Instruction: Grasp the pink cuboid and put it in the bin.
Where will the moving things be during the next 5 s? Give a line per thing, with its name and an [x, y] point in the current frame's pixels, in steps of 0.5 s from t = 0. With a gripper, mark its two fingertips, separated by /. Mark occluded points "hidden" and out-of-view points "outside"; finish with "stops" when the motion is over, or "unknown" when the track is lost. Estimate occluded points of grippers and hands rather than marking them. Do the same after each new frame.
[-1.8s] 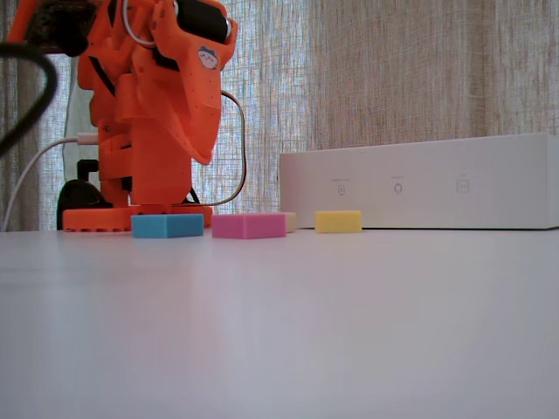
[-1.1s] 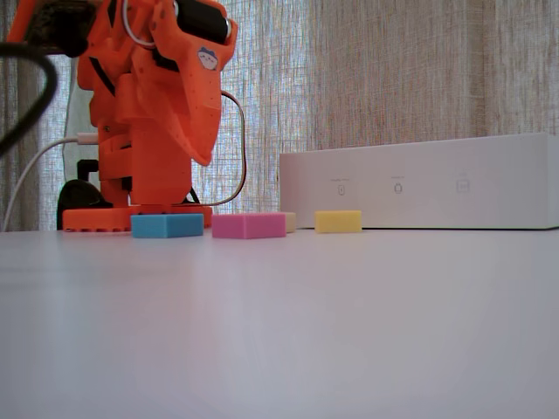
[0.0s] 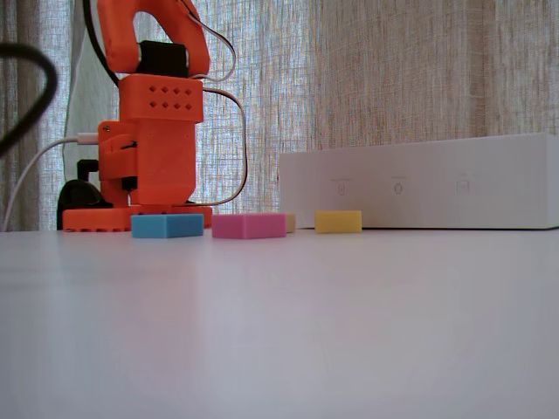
pink cuboid: [249, 225] [249, 225] [249, 225] [251, 225] [270, 188] [310, 93] hidden hidden hidden hidden hidden
orange gripper: outside outside [208, 207]/[278, 196] [217, 227]/[293, 220] [234, 191]/[312, 185] [272, 94]/[344, 84] [313, 64]/[381, 38] [355, 80]/[420, 29] [389, 93]/[452, 22] outside [250, 144]/[290, 83]

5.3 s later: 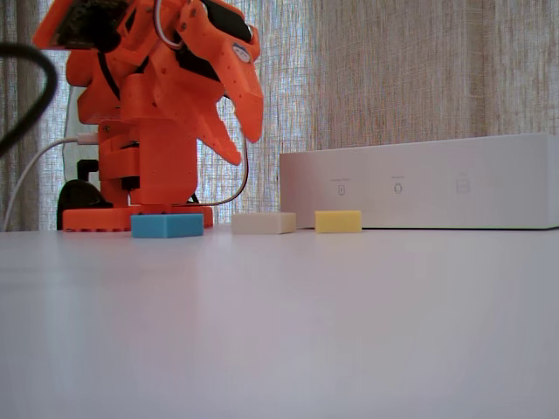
orange gripper: [238, 163]/[254, 141] [238, 164]/[247, 153] [238, 165]/[242, 160] stops

